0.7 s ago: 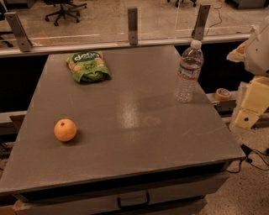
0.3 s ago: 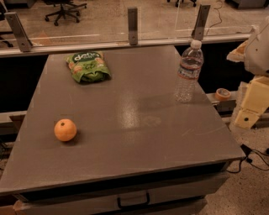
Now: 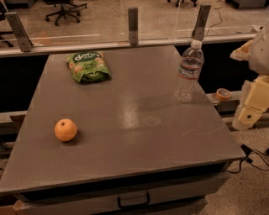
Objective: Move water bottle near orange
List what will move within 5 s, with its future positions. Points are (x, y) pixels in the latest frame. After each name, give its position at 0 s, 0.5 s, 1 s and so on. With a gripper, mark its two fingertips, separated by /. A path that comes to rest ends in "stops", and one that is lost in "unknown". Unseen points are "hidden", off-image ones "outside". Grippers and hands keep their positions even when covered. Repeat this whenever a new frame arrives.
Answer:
clear plastic water bottle: (189, 73) (189, 73) (189, 73) (189, 73) (189, 73) (189, 71) (189, 66) (188, 66) (169, 67) (151, 68) (148, 71)
robot gripper with yellow fingers: (237, 126)/(232, 55) (231, 115)/(231, 57) (219, 107)/(220, 59) (204, 102)/(206, 61) (191, 97)/(196, 63) (182, 89)/(190, 65) (180, 76)/(185, 64) (178, 75)/(183, 64) (160, 77)/(164, 65) (143, 78)/(145, 66) (139, 81)/(142, 69)

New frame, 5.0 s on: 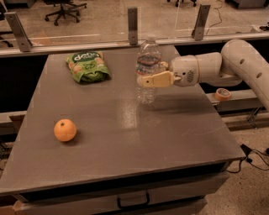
clear plastic water bottle: (148, 71) (128, 77) (108, 79) (91, 81) (80, 89) (79, 92) (78, 95) (79, 96) (81, 95) (77, 96) (76, 97)
robot gripper with yellow fingers: (139, 81)/(142, 69) (119, 88)/(123, 75) (98, 90)/(103, 76) (80, 93)/(85, 79) (69, 101)/(74, 86) (76, 114)/(80, 87) (83, 127)/(86, 87) (88, 127)/(91, 85) (101, 124)/(103, 83) (122, 115)/(124, 74) (155, 91)/(160, 48)

